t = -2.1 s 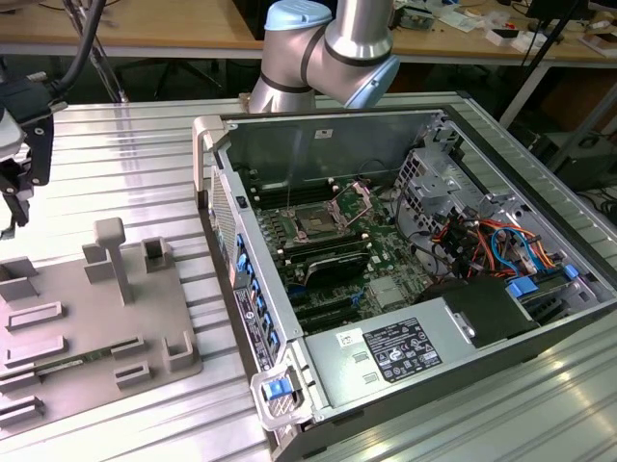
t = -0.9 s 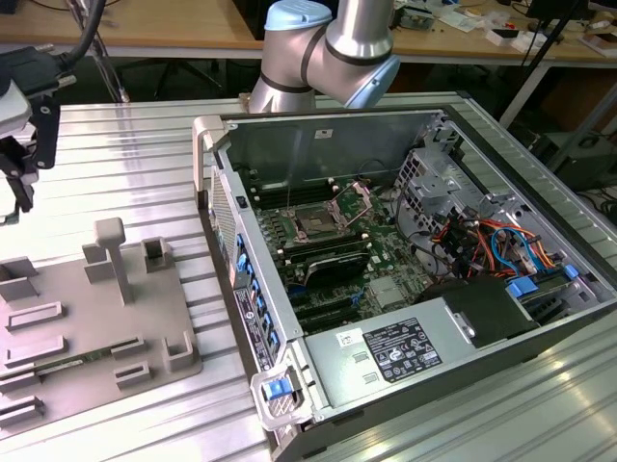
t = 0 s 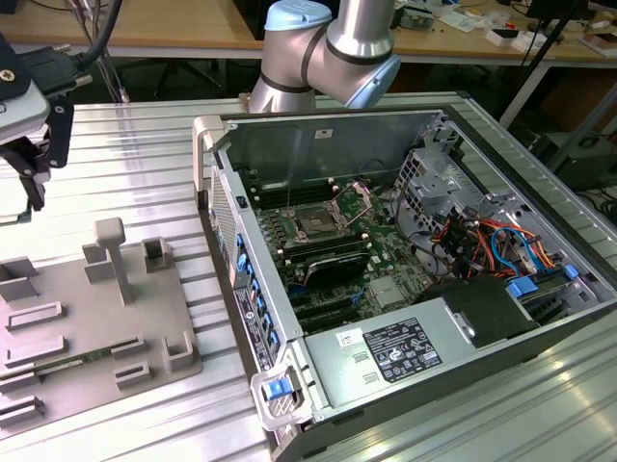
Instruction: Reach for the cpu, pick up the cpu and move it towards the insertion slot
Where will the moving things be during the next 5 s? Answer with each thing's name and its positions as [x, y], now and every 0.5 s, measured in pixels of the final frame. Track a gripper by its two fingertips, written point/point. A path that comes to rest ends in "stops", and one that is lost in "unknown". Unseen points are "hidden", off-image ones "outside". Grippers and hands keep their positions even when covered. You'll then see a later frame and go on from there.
square silver CPU: [0, 206] [5, 205] [12, 203] [22, 202] [33, 200] [62, 197] [90, 193] [95, 193] [101, 192] [105, 191] [109, 191]
gripper: [44, 216]/outside [48, 216]/outside [59, 214]/outside [67, 213]/[5, 222] [76, 212]/[15, 221] [116, 206]/[59, 215] [125, 205]/[69, 213] [130, 204]/[74, 213] [135, 204]/[80, 212] [139, 203]/[84, 212] [143, 203]/[88, 211]

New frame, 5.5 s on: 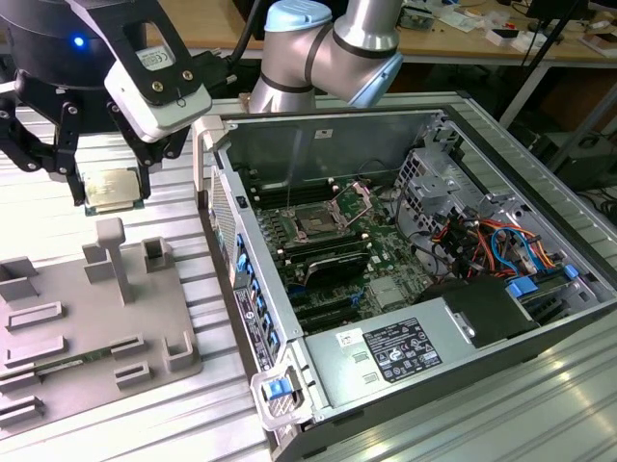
square silver CPU: [113, 191] [114, 191] [115, 191] [117, 190] [120, 190] [122, 189] [124, 189] [126, 188] [132, 187] [145, 186] [159, 184]
gripper: [144, 203]/[90, 211] [145, 202]/[91, 211] [146, 202]/[92, 211] [148, 202]/[95, 210] [150, 202]/[97, 210] [152, 202]/[98, 210] [152, 202]/[99, 210] [152, 200]/[98, 208] [163, 199]/[110, 206] [175, 197]/[123, 205] [185, 195]/[134, 203]

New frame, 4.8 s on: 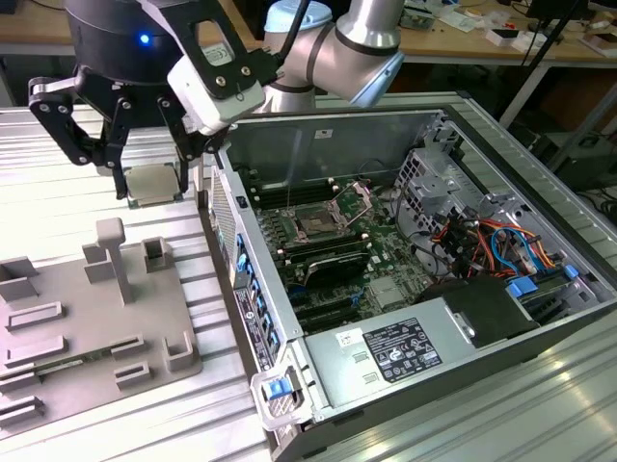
square silver CPU: [152, 185] [169, 183] [184, 181] [199, 180] [207, 179] [216, 178] [226, 177] [240, 175] [253, 173] [265, 171] [280, 169]
gripper: [181, 196]/[130, 204] [193, 194]/[144, 202] [207, 192]/[159, 199] [221, 190]/[174, 197] [229, 189]/[183, 196] [236, 188]/[191, 195] [244, 187]/[200, 193] [256, 185]/[213, 191] [268, 183]/[226, 189] [281, 181]/[240, 187] [298, 179]/[258, 185]

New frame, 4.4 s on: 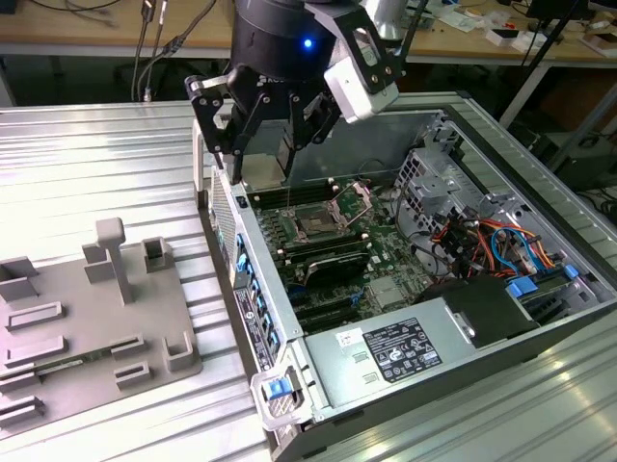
square silver CPU: [262, 171] [277, 170] [292, 168] [306, 167] [321, 165] [334, 162] [347, 159] [350, 154] [351, 148] [351, 142] [349, 133]
gripper: [278, 182]/[236, 188] [295, 179]/[256, 185] [308, 177]/[269, 183] [318, 176]/[280, 182] [331, 174]/[294, 180] [346, 171]/[311, 176] [355, 167]/[321, 172] [358, 162]/[325, 167] [360, 156]/[328, 160] [359, 148]/[328, 152] [356, 141]/[326, 144]

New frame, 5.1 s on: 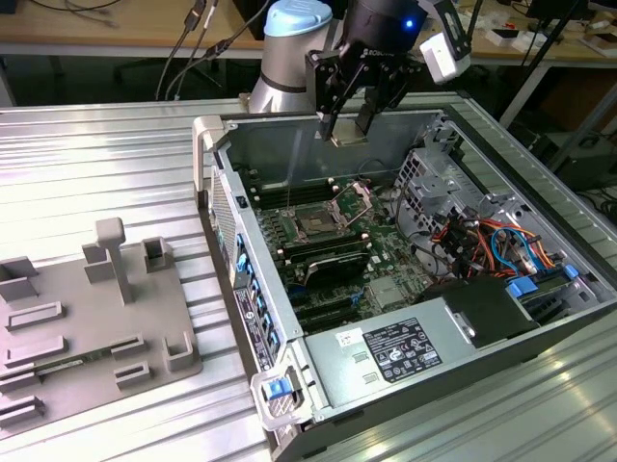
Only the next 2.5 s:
square silver CPU: [348, 131] [343, 122] [339, 114] [336, 106] [342, 106] [347, 106]
gripper: [356, 139]/[325, 143] [350, 130]/[320, 133] [345, 120]/[315, 123] [345, 114]/[316, 116] [354, 114]/[326, 116] [355, 114]/[327, 116]

